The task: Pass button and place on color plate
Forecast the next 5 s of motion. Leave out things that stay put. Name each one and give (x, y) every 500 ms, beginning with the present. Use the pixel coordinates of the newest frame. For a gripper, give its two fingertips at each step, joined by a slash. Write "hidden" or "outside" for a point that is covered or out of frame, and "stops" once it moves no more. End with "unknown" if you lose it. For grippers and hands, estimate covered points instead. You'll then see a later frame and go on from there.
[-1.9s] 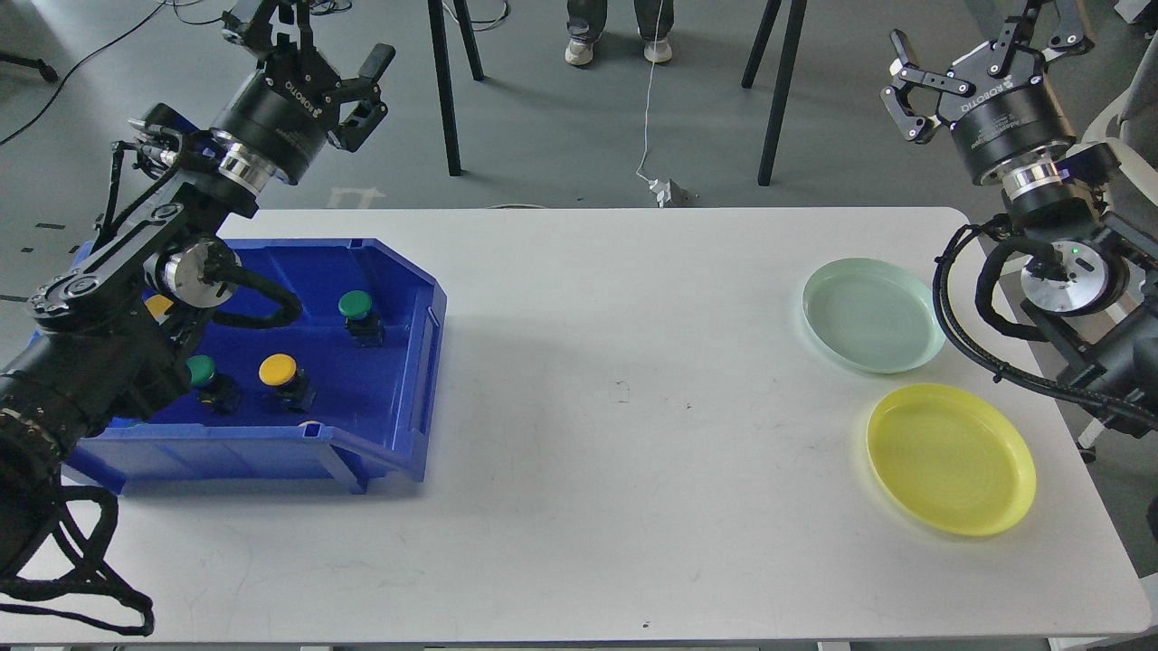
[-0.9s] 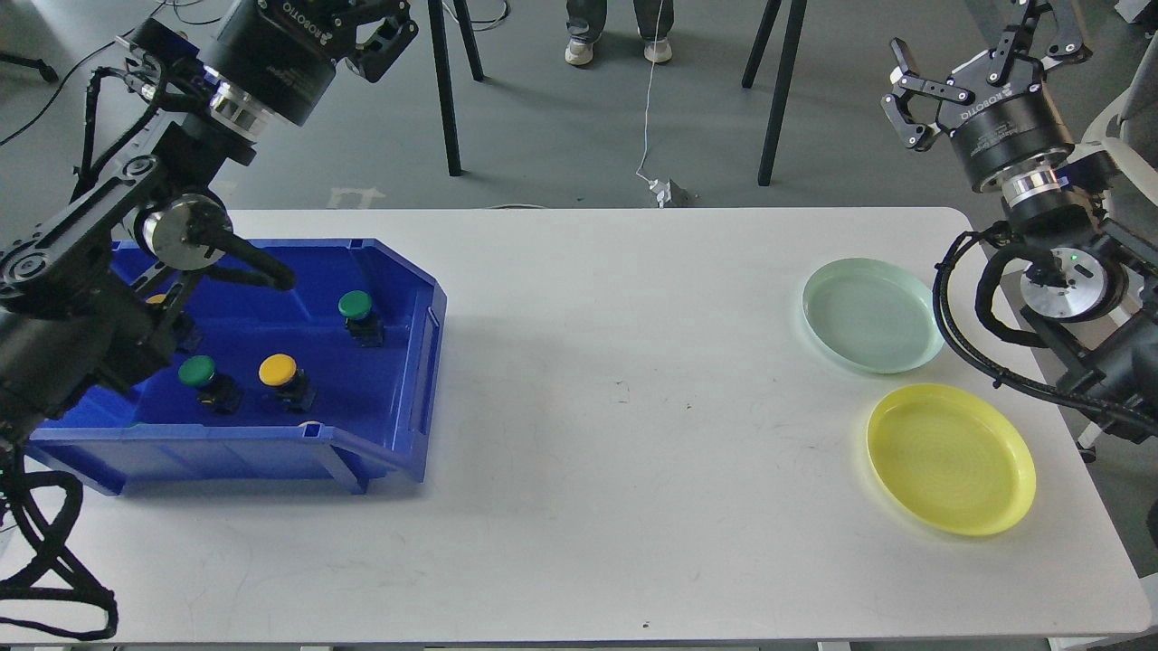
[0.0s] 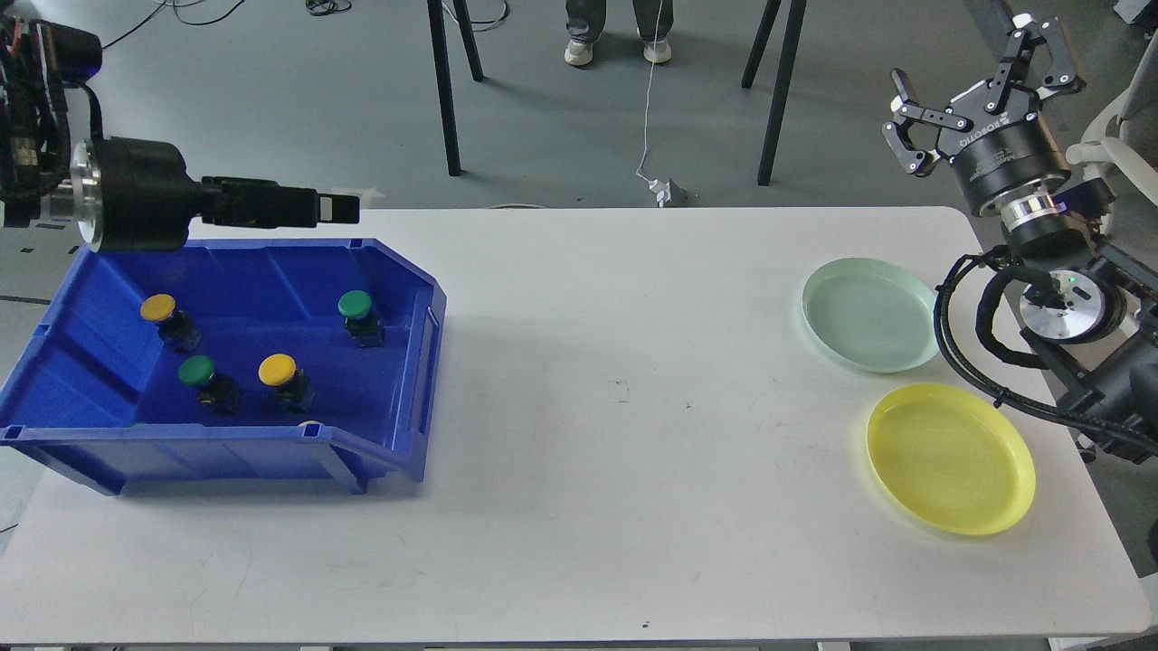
yellow push button: (286, 382) (286, 382) (286, 382) (286, 382) (286, 382) (286, 382) (286, 382) (286, 377) (328, 288) (455, 135) (620, 141)
robot's left gripper: (349, 204)/(299, 207) (315, 334)/(258, 317) (309, 362)/(252, 346) (303, 371)/(245, 356) (302, 378)/(244, 364) (306, 381)/(255, 369) (305, 380)/(277, 373) (292, 376)/(284, 374) (295, 255)/(287, 254) (389, 61)/(385, 68) (626, 120)/(623, 131)
robot's right gripper: (995, 2)/(901, 67) (992, 17)/(900, 80) (994, 19)/(903, 82) (997, 18)/(905, 81) (1000, 21)/(908, 84) (1000, 25)/(909, 88) (1000, 31)/(909, 93) (999, 33)/(908, 95) (997, 34)/(906, 95) (1027, 17)/(929, 77) (1042, 33)/(951, 99)

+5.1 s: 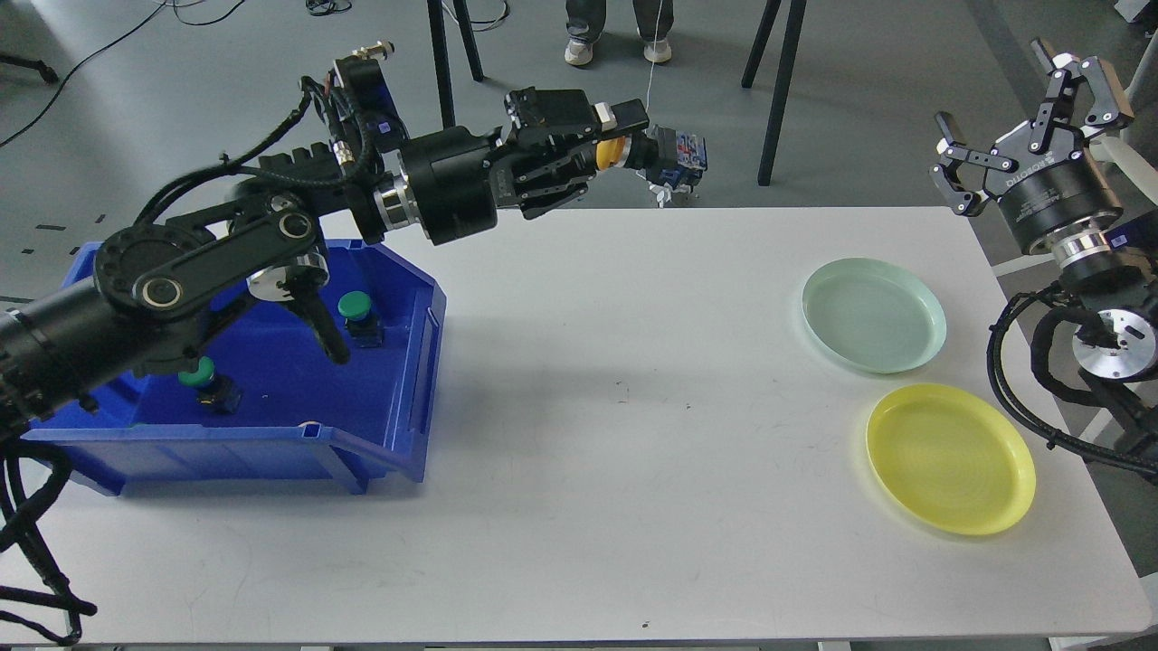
yellow push button: (651, 157) (668, 184) (669, 186) (667, 183) (666, 183) (666, 184) (666, 184) (679, 181) (815, 191) (948, 312) (1003, 426)
robot's left gripper: (641, 144)/(638, 155) (657, 174)/(655, 187) (656, 170)/(654, 183) (651, 166)/(650, 179) (651, 167)/(649, 180) (651, 167)/(650, 180) (651, 164)/(649, 188) (618, 119)/(622, 185) stops
robot's right gripper: (1028, 49)/(941, 115) (852, 102)/(794, 176) (755, 153)/(702, 228) (710, 152)/(662, 221) (697, 148)/(658, 201) (677, 166)/(667, 181) (673, 172)/(670, 176) (669, 175)/(667, 179) (827, 179)/(825, 182) (974, 325)/(972, 327) (1021, 419)/(1019, 422)

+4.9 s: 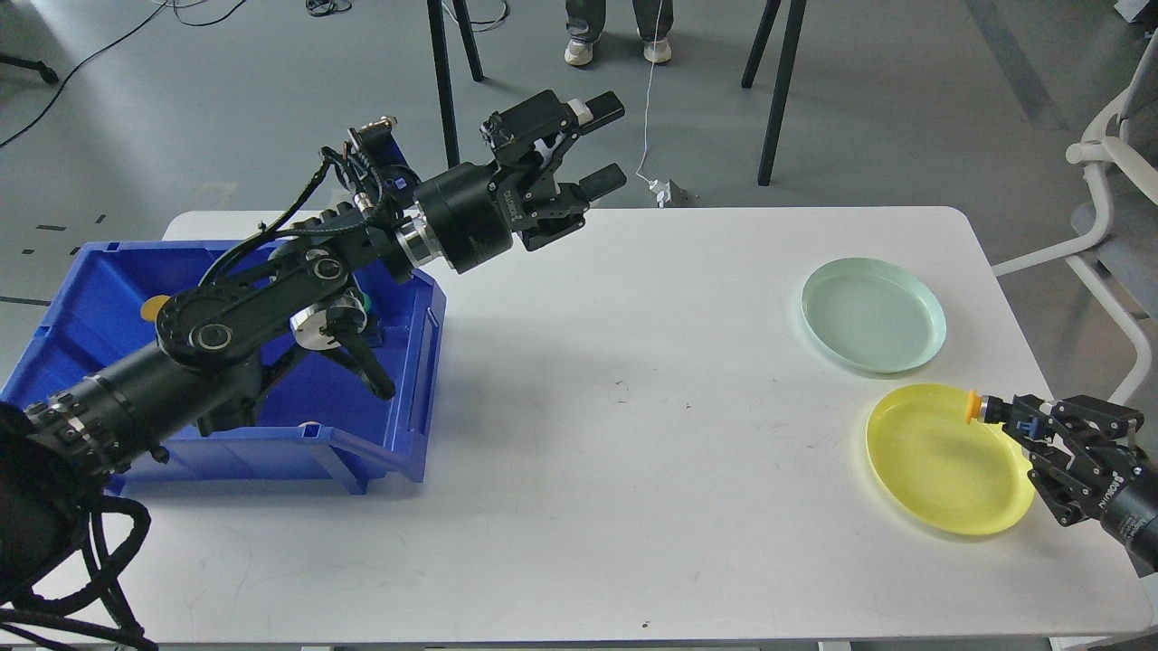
yellow push button: (1008, 416) (989, 456) (977, 457) (966, 445) stops
robot's left gripper: (615, 118)/(620, 185) (615, 117)/(620, 185) (615, 117)/(620, 185) (615, 117)/(620, 185) (601, 108)/(608, 178) (367, 60)/(383, 130) (265, 249)/(213, 253) (184, 340)/(119, 328) (213, 357)/(151, 347) (224, 370)/(161, 363) (237, 373)/(178, 366)
robot's right gripper: (1015, 406)/(1014, 409) (993, 452)/(991, 456) (986, 442)/(976, 468) (993, 423)/(970, 478) (964, 352)/(930, 413) (963, 113)/(897, 182) (936, 77)/(865, 148) (934, 82)/(864, 153) stops

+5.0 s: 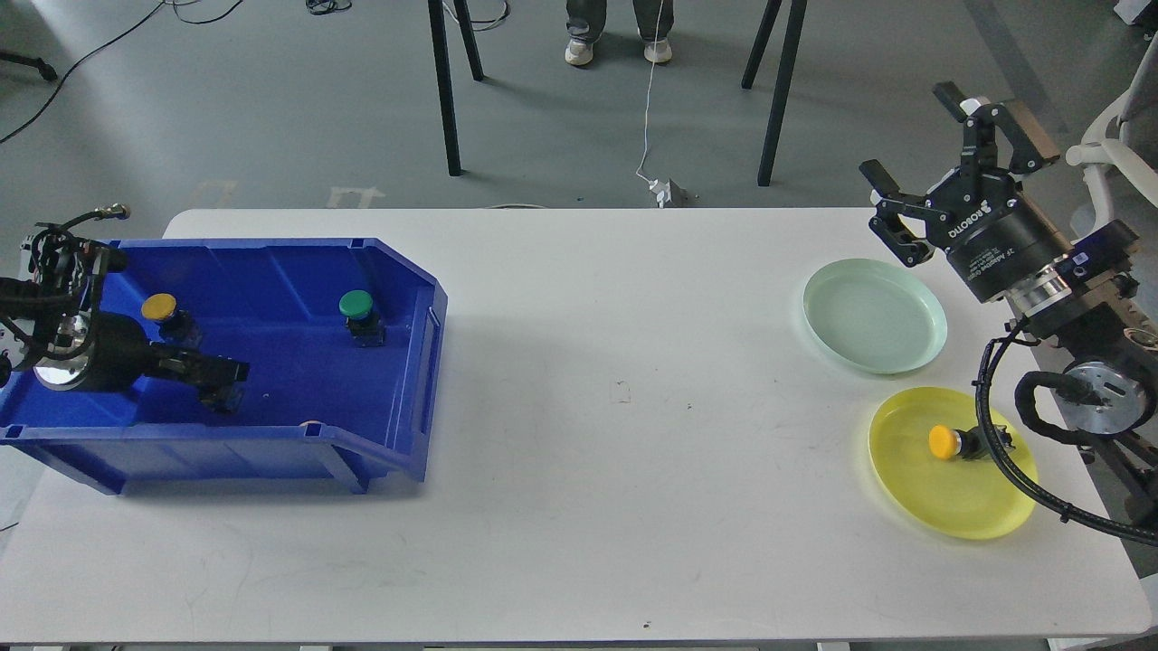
green push button: (210, 383) (211, 383) (214, 382) (214, 376) (248, 334) (343, 238) (438, 143) (532, 134) (619, 181) (633, 193) (632, 193)
robot's left gripper: (237, 373)/(178, 366) (223, 390)/(183, 386) (214, 389)/(194, 387) (213, 383)/(196, 382) (205, 354)/(189, 353) (219, 209)/(206, 210) (362, 104)/(357, 114) (547, 143)/(542, 155) (599, 186)/(594, 198) (617, 199)/(612, 211) (615, 202)/(610, 215)
robot's right gripper: (939, 88)/(869, 159) (939, 91)/(869, 162) (939, 92)/(869, 163) (939, 93)/(870, 163) (938, 93)/(870, 164) (939, 93)/(870, 164) (973, 93)/(904, 165) (961, 123)/(895, 196) (841, 150)/(783, 221) (729, 174)/(685, 244) (693, 167)/(651, 236)

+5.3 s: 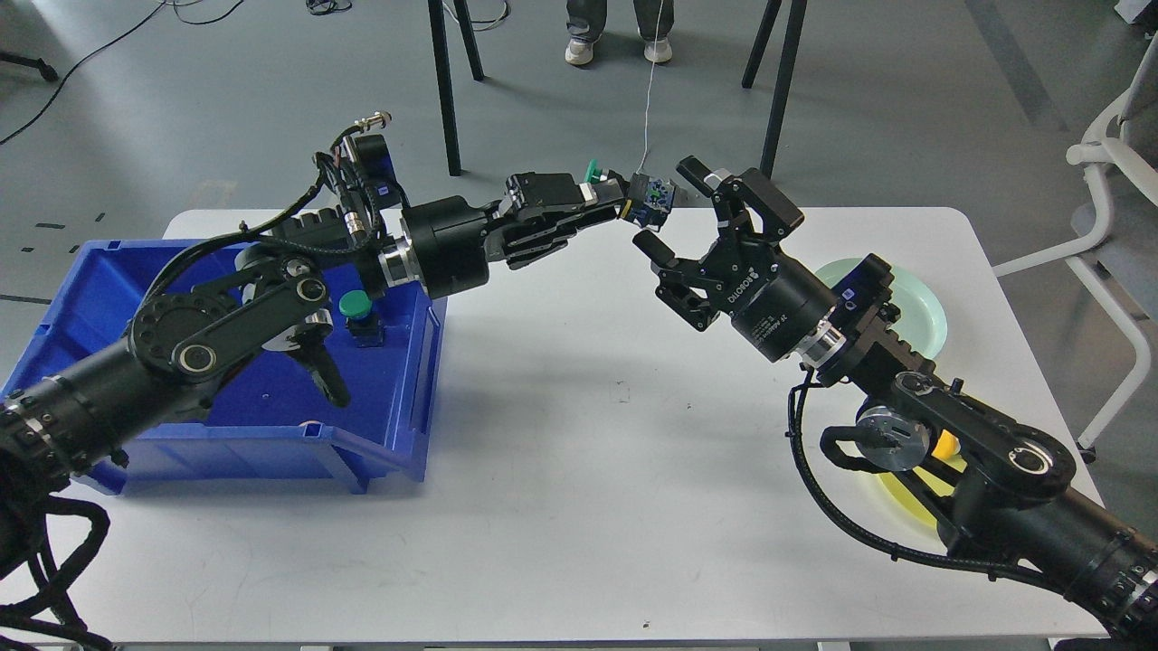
green push button: (631, 193) (630, 194) (629, 195) (628, 193) (626, 192) (778, 194) (923, 209) (952, 273) (900, 290) (883, 302) (878, 295)
robot's right gripper: (679, 166)/(640, 229) (659, 167)/(628, 218) (641, 180)/(629, 201) (636, 188)/(632, 194) (634, 188)/(631, 193) (754, 170)/(751, 175) (953, 206)/(950, 211) (969, 270)/(968, 274) (911, 285)/(910, 290) (896, 291)/(895, 309) (899, 283)/(896, 319)

